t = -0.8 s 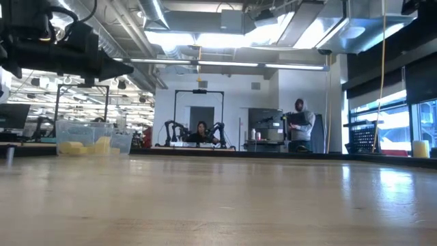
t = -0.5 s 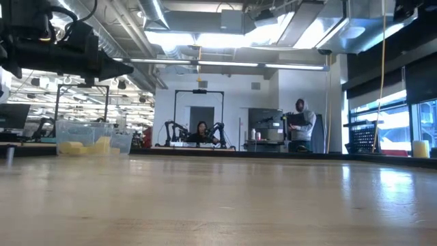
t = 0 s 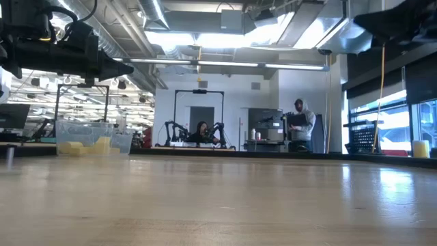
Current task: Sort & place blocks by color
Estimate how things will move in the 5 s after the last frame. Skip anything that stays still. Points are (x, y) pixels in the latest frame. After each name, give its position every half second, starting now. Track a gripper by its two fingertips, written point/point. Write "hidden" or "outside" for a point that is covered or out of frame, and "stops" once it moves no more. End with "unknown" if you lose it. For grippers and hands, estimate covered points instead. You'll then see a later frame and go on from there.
robot's right gripper: (354, 20)/(354, 20) (341, 51)/(341, 51) (346, 47)/(346, 47) stops

